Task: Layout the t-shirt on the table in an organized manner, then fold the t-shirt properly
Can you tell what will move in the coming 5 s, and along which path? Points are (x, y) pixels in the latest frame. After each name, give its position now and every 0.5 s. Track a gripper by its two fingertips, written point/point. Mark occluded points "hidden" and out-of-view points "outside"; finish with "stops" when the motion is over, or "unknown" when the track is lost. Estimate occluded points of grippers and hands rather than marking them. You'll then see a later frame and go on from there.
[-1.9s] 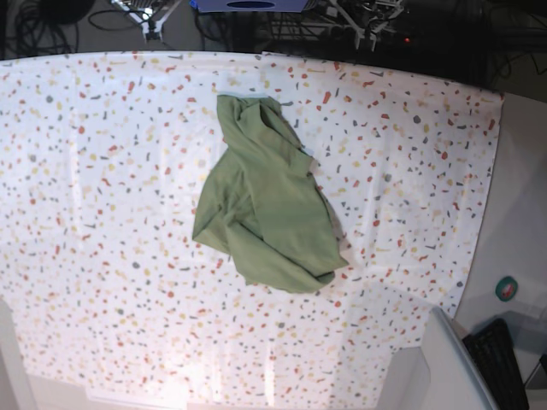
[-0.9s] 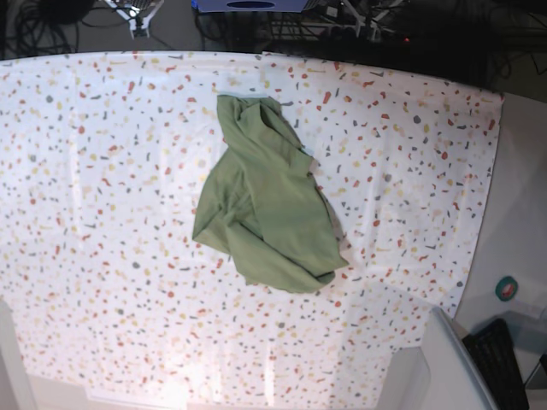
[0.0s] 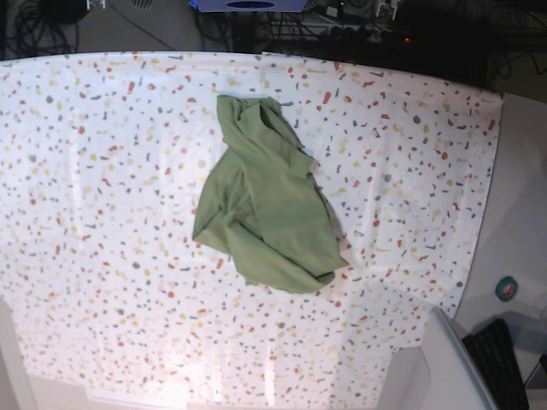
green t-shirt: (267, 203) (267, 203) (267, 203) (267, 203) (267, 203) (267, 203) (264, 209) (255, 228) (232, 252) (228, 234) (225, 243)
robot's left gripper: outside outside (400, 66)/(400, 66) (456, 121)/(452, 122) (480, 125)/(470, 129) (476, 122)/(462, 128) (476, 123)/(462, 129) (476, 124)/(462, 130) (479, 125)/(465, 132) (390, 177)/(374, 179) (230, 194)/(229, 194)
robot's right gripper: outside (65, 8)/(65, 8) (89, 136)/(89, 136) (215, 228)/(189, 232) (238, 253)/(210, 254) (243, 239)/(216, 243) (228, 237)/(227, 237) (221, 286)/(220, 286) (222, 305)/(221, 305) (175, 213)/(174, 213) (165, 282)/(164, 282)

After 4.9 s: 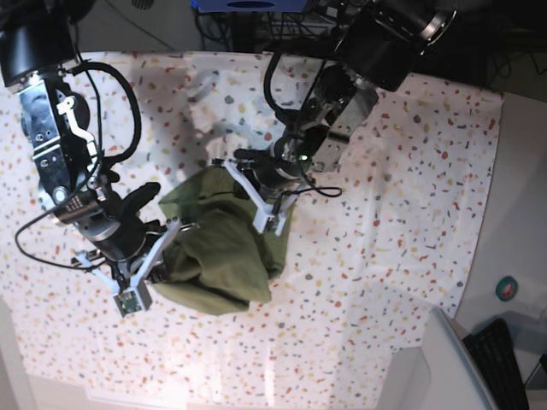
green t-shirt: (226, 242) (242, 228) (264, 207) (268, 205) (268, 209) (270, 210) (271, 211) (272, 211) (273, 210) (279, 220) (299, 282)
robot's left gripper: (236, 193)/(236, 193) (302, 176)/(302, 176) (391, 173)/(391, 173) (359, 167)/(359, 167) (368, 162)/(368, 162) (385, 168)/(385, 168) (436, 154)/(414, 163) (407, 160)/(386, 185) (388, 185)/(382, 193) (404, 193)/(403, 194) (438, 288)/(438, 289)
robot's right gripper: (164, 283)/(163, 284) (132, 300)/(131, 300) (147, 300)/(122, 302) (184, 200)/(158, 206) (184, 193)/(160, 200) (190, 180)/(189, 181) (181, 179)/(151, 186) (171, 198)/(141, 203) (181, 213)/(153, 220) (192, 208)/(189, 209) (155, 300)/(152, 302)

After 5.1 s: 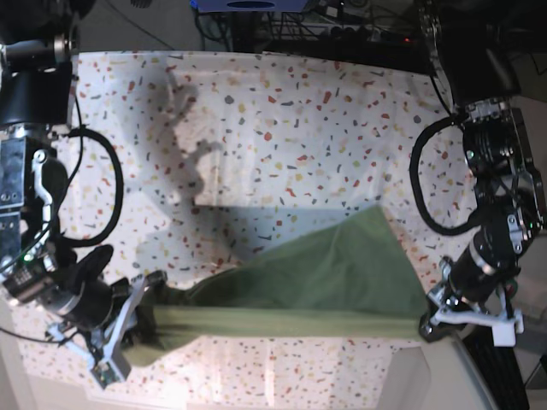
green t-shirt: (303, 294) (280, 278) (315, 217) (311, 221) (308, 224) (305, 228) (291, 253) (301, 250) (304, 248) (302, 243) (281, 240)
robot's left gripper: (431, 328)/(430, 329) (417, 255)/(416, 256) (444, 178)/(443, 178) (440, 176)/(439, 177) (445, 171)/(444, 171) (453, 208)/(452, 209) (424, 217)/(423, 218) (449, 201)/(448, 201) (445, 198)/(444, 198) (443, 196)/(442, 196) (451, 187)/(450, 187)
robot's right gripper: (145, 336)/(141, 337) (154, 236)/(151, 237) (171, 162)/(141, 170) (158, 184)/(133, 183) (182, 203)/(160, 199) (154, 212)/(153, 212) (180, 298)/(174, 297) (142, 245)/(115, 234) (151, 202)/(128, 191) (159, 184)/(159, 184) (120, 149)/(119, 149)

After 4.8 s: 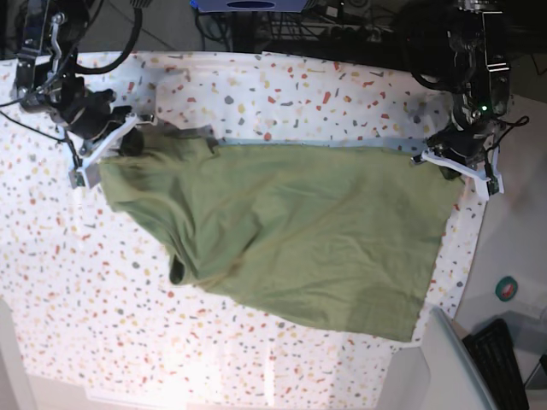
green t-shirt: (296, 226) (251, 266) (174, 354) (199, 345) (226, 257) (220, 211) (212, 187) (206, 211) (186, 260) (192, 289) (202, 294)
robot's left gripper: (447, 174)/(446, 174) (390, 294)/(389, 294) outside (353, 386)/(351, 386) (361, 180)/(360, 180) (385, 157)/(384, 157) (379, 83)/(378, 83) (373, 179)/(371, 179) (360, 314)/(359, 314) (340, 379)/(338, 380) (366, 287)/(315, 302)
robot's right gripper: (133, 156)/(132, 156) (73, 273)/(72, 273) outside (27, 350)/(26, 350) (90, 172)/(90, 171) (86, 133)/(85, 133) (70, 86)/(69, 86) (35, 187)/(34, 187) (24, 321)/(23, 321) (59, 380)/(52, 375) (29, 300)/(9, 282)

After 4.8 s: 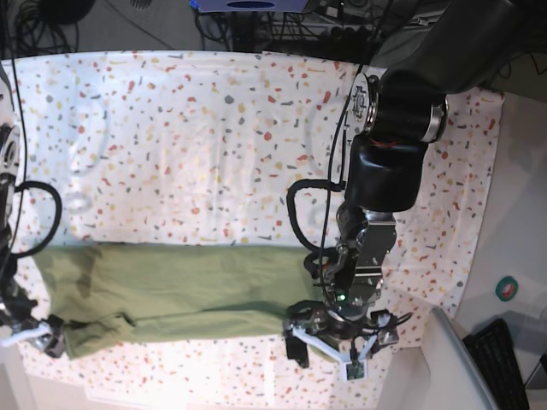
green t-shirt: (200, 294) (203, 294) (208, 291) (225, 279) (254, 261) (261, 246) (250, 223) (242, 205) stops
robot's left gripper: (362, 357)/(307, 365) (340, 275)/(306, 283) (349, 278)/(349, 278) (405, 226)/(405, 226) (412, 181)/(411, 181) (426, 193)/(426, 193) (427, 176)/(427, 176) (416, 179)/(416, 179) (446, 176)/(422, 188) (425, 183)/(384, 202) (374, 226)/(373, 226)
robot's right gripper: (56, 362)/(31, 346) (43, 291)/(26, 277) (59, 273)/(59, 273) (63, 262)/(63, 262) (67, 212)/(67, 212) (111, 265)/(110, 265) (100, 213)/(100, 213) (67, 223)/(66, 223) (65, 205)/(50, 202) (98, 200)/(79, 197) (99, 189)/(81, 186)

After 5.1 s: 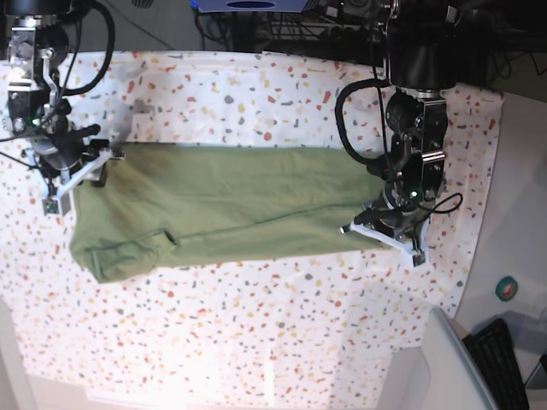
green t-shirt: (242, 205) (244, 206) (245, 207) (245, 207) (247, 202) (249, 198) (244, 214) (245, 238) (245, 255) stops
robot's left gripper: (376, 235)/(376, 235) (379, 282)/(378, 283) (413, 285)/(389, 304) (451, 178)/(421, 209) (445, 158)/(415, 185) (422, 168)/(421, 169) (394, 242)/(393, 244) (409, 248)/(408, 250) (435, 242)/(417, 272) (455, 172)/(426, 199) (465, 161)/(435, 187)
robot's right gripper: (99, 189)/(81, 186) (99, 187)/(81, 185) (99, 183)/(81, 180) (71, 186)/(47, 174) (85, 170)/(66, 156) (67, 178)/(66, 177) (93, 251)/(91, 250) (75, 273)/(74, 272) (63, 275)/(37, 261) (83, 240)/(59, 226) (100, 242)/(75, 231)

